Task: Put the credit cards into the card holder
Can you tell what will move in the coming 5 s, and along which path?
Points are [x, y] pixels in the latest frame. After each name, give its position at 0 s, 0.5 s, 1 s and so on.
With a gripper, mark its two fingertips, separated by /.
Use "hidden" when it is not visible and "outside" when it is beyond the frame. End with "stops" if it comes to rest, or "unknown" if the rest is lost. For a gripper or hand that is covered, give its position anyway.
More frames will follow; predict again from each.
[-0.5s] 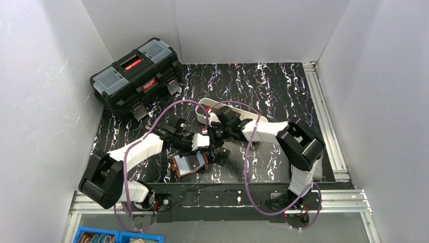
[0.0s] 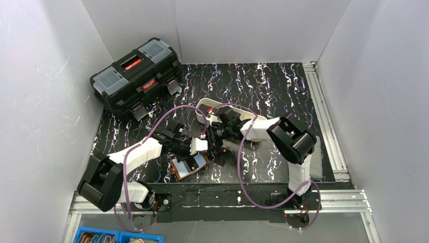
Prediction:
brown card holder with blue-grey pockets: [190, 165] [189, 162] [189, 159] stops
robot's left gripper: [194, 157]/[194, 158] [193, 157]/[193, 158] [192, 154]/[192, 155] [197, 140]/[198, 141] [194, 138]/[194, 141] [188, 126]/[190, 140] [191, 138]/[189, 152] [190, 136]/[189, 149] [188, 146]/[188, 146] stops
robot's right gripper: [199, 152]/[202, 152] [195, 156]/[197, 156] [201, 151]/[201, 151] [199, 146]/[199, 146] [199, 145]/[199, 145] [199, 146]/[199, 146] [197, 145]/[197, 145] [193, 149]/[193, 149] [193, 150]/[194, 149] [191, 150]/[193, 147] [189, 147]/[190, 145]

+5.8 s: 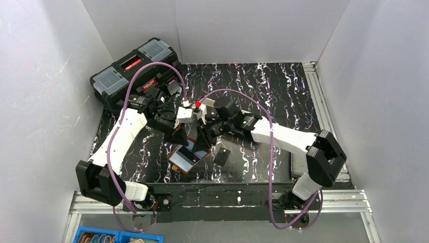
brown card holder with blue-grey pockets: [188, 155] [190, 151] [192, 146] [194, 134] [194, 132] [193, 126] [191, 125] [191, 125] [194, 128] [194, 135] [194, 140]
robot's left gripper: [189, 143]/[189, 143] [189, 137]/[188, 144] [188, 143]/[185, 156] [190, 137]/[188, 148] [192, 125]/[193, 130] [191, 122]/[193, 126] [190, 120]/[192, 125] [187, 119]/[189, 124] [184, 119]/[187, 124] [182, 117]/[188, 130] [184, 121]/[187, 127]
robot's right gripper: [192, 151]/[193, 148] [193, 149]/[193, 149] [194, 138]/[194, 138] [195, 133]/[195, 132] [195, 127]/[195, 127] [192, 122]/[192, 121] [190, 122]/[190, 122] [192, 122]/[192, 122] [194, 125]/[195, 125] [197, 135]/[197, 135] [197, 137]/[198, 137]

